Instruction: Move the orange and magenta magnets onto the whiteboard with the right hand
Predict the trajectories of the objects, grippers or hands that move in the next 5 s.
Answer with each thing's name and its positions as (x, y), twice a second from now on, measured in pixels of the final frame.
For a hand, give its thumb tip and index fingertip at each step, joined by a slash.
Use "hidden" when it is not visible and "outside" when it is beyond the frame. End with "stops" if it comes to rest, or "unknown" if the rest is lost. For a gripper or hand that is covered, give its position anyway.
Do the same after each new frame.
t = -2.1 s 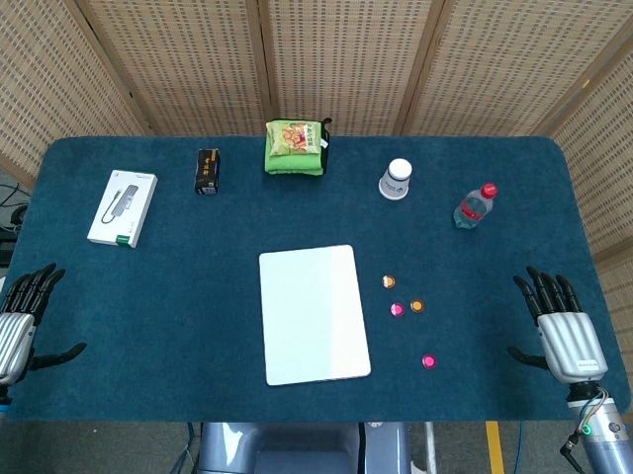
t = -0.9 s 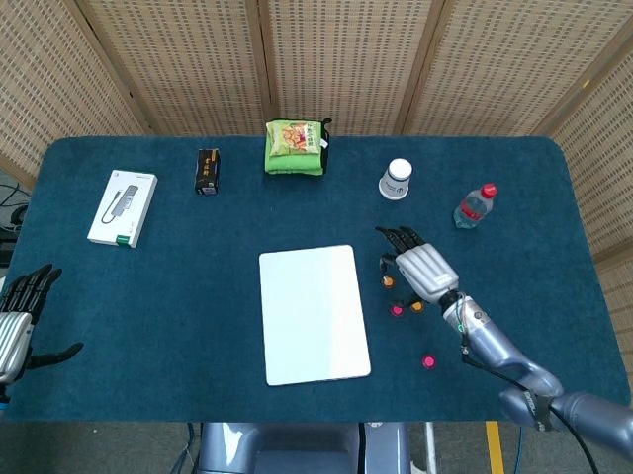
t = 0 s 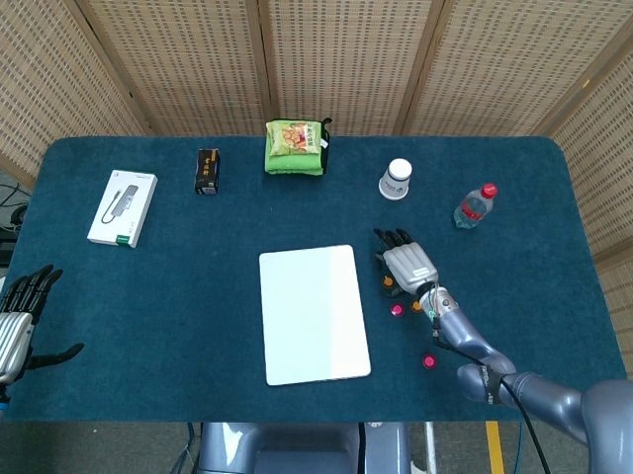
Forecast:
orange round magnet: (389, 281) (389, 281) (387, 280) (365, 269) (326, 283) (318, 285) stops
right robot hand: (385, 289)/(379, 261) (387, 289)/(384, 271) (388, 286)/(386, 275) (367, 276)/(362, 262) (335, 286)/(320, 244) (380, 298)/(367, 256) (404, 315)/(398, 280) (403, 318)/(397, 286) (399, 320)/(394, 295) (397, 318)/(393, 302) (395, 318)/(392, 304)

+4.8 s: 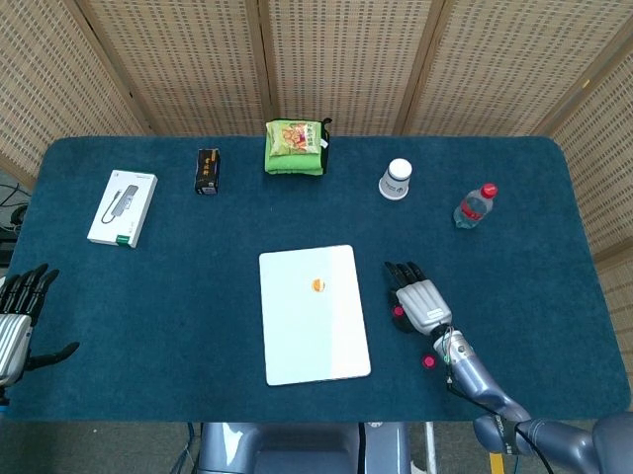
magenta round magnet: (398, 311) (397, 310) (348, 307) (321, 312) (315, 316) stops
orange round magnet: hidden hidden (416, 306) (416, 306) (416, 306) (416, 306) (416, 306) (416, 308) (397, 300) (361, 289) (350, 282)
right robot hand: (396, 318)/(393, 304) (395, 317)/(392, 303) (345, 316)/(342, 301) (328, 320)/(313, 284) (379, 318)/(367, 281) (422, 317)/(417, 292) (416, 315)/(413, 295) (415, 315)/(413, 300) (399, 308)/(394, 293) (360, 297)/(357, 282) (348, 291)/(346, 276)

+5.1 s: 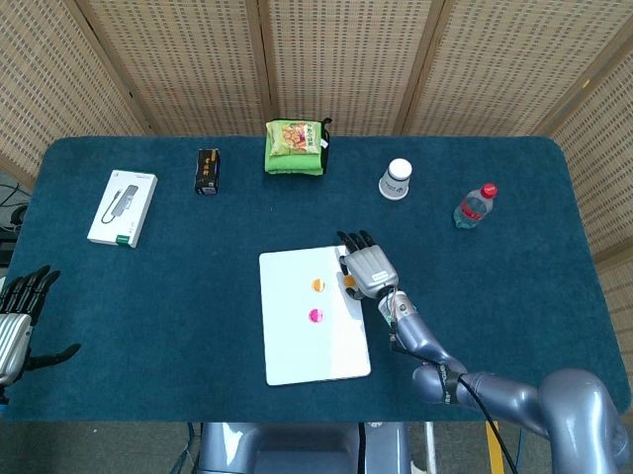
magenta round magnet: hidden hidden (428, 361) (428, 361) (428, 361) (428, 361) (428, 361) (428, 361) (428, 364) (396, 334) (357, 326)
right robot hand: (347, 289)/(345, 275) (345, 294)/(336, 266) (376, 300)/(366, 263) (424, 336)/(417, 307) (436, 357)/(432, 333) (435, 367)/(428, 345) (432, 370)/(426, 351) (429, 370)/(424, 354) (429, 371)/(425, 356) (399, 341)/(392, 325) (358, 334)/(353, 318)

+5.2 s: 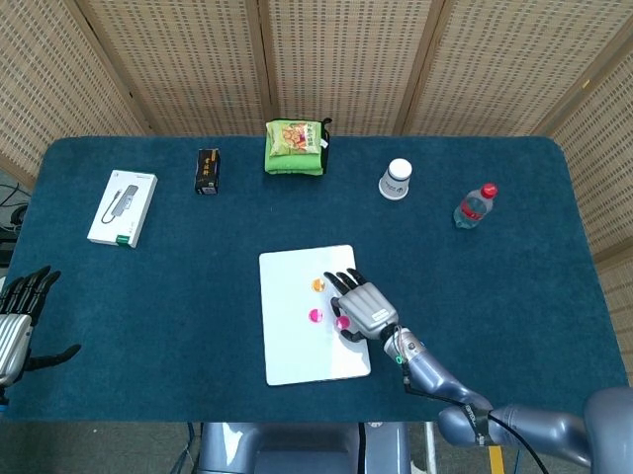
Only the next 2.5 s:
right robot hand: (342, 332)/(337, 315) (339, 328)/(335, 313) (340, 327)/(336, 311) (340, 327)/(336, 311) (341, 326)/(335, 309) (344, 317)/(336, 297)

